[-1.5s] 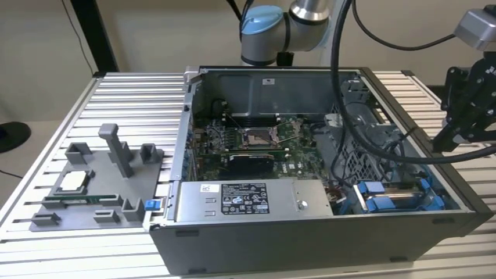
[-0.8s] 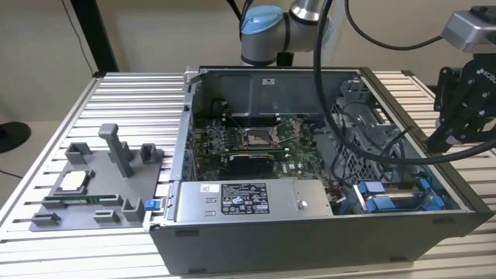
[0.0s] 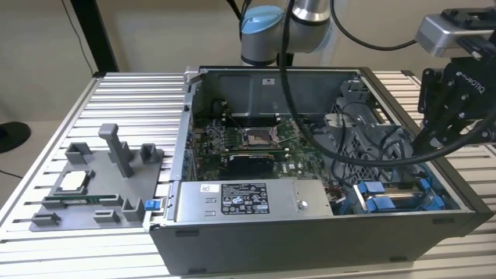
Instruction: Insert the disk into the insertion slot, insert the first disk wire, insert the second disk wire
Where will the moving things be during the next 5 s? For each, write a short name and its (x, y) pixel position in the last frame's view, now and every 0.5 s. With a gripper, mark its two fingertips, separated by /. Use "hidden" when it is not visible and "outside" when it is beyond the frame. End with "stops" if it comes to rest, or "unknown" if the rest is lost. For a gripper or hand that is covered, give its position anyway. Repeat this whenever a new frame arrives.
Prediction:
black disk wire: (388, 140) (382, 141) (377, 141) (374, 141) (374, 141) (374, 143) (375, 145) (375, 147) (378, 149) (381, 150) (384, 152)
gripper: (421, 148)/(421, 148) (411, 149)/(411, 149) (403, 150)/(403, 150) (401, 150)/(401, 150) (400, 150)/(400, 150) (401, 152)/(401, 152) (402, 154)/(402, 154) (401, 159)/(401, 159) (402, 162)/(402, 162) (410, 164)/(410, 164) (412, 166)/(412, 166)

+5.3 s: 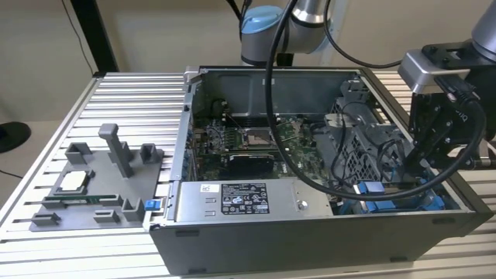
gripper: (412, 166)/(412, 166) (413, 166)/(413, 166) (413, 166)/(413, 166) (413, 167)/(413, 167) (411, 169)/(411, 169) (408, 171)/(408, 171) (405, 173)/(405, 173) stops

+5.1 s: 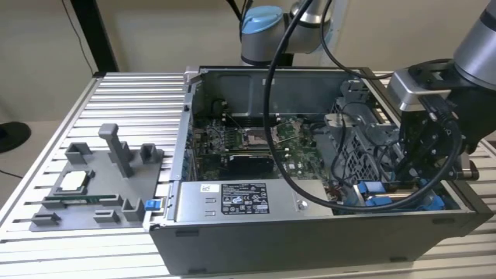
gripper: (403, 174)/(403, 174) (402, 174)/(402, 174) (402, 175)/(402, 175) (401, 176)/(401, 176) (401, 177)/(401, 177) (400, 178)/(400, 178) (399, 179)/(399, 179) (399, 178)/(399, 178) (399, 177)/(399, 177) (398, 179)/(398, 179) (396, 182)/(396, 182)

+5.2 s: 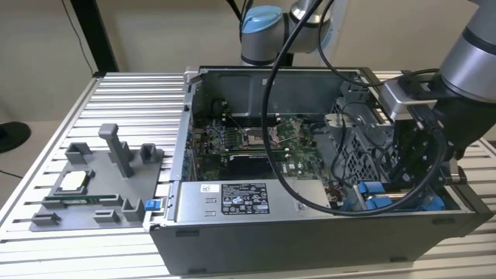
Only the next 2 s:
gripper: (396, 182)/(396, 182) (398, 178)/(398, 178) (399, 178)/(399, 178) (399, 178)/(399, 178) (396, 171)/(404, 184)

